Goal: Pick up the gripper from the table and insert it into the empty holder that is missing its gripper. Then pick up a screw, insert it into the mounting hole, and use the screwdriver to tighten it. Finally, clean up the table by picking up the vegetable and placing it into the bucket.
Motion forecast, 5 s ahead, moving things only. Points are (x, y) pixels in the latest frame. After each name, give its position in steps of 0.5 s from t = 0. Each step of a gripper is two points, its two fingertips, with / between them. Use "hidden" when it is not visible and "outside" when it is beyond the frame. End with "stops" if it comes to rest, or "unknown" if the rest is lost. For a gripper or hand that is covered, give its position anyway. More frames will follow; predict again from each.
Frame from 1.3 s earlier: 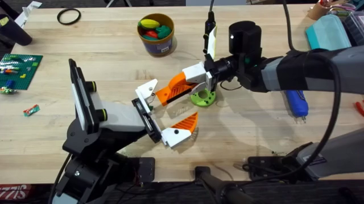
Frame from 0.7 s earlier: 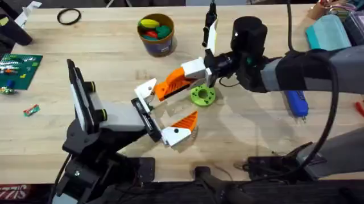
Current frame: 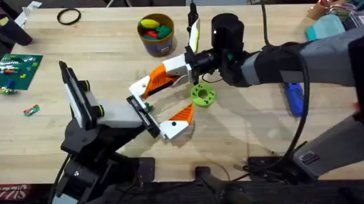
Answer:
orange gripper finger with black pad: (158, 85) (157, 84) (158, 85) (160, 87) (162, 88) (165, 90) stops
robot's left gripper: (172, 83)/(193, 106) (171, 82)/(193, 104) (171, 82)/(193, 104) (171, 82)/(192, 104) (181, 90)/(199, 116) stops
robot's right gripper: (152, 80)/(152, 80) (151, 80)/(151, 80) (145, 71)/(152, 84) (144, 70)/(152, 84) (150, 64)/(157, 80) (165, 64)/(168, 81) (166, 59)/(169, 77) (168, 50)/(172, 73) (166, 46)/(174, 66) (185, 43)/(196, 54) (200, 55)/(214, 65)

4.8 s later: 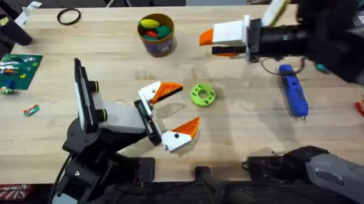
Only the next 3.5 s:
orange gripper finger with black pad: (166, 91) (166, 91) (166, 91) (166, 91) (166, 91) (163, 90) (161, 88) (159, 87)
robot's left gripper: (181, 91)/(199, 118) (181, 91)/(199, 118) (181, 91)/(199, 118) (181, 91)/(199, 118) (181, 91)/(199, 118) (179, 88)/(198, 114) (176, 86)/(196, 110) (175, 85)/(195, 108)
robot's right gripper: (200, 40)/(213, 50) (181, 77)/(197, 84) (172, 81)/(181, 89) (170, 88)/(176, 94) (172, 90)/(172, 91) (168, 88)/(168, 88) (164, 88)/(164, 88) (162, 85)/(162, 85)

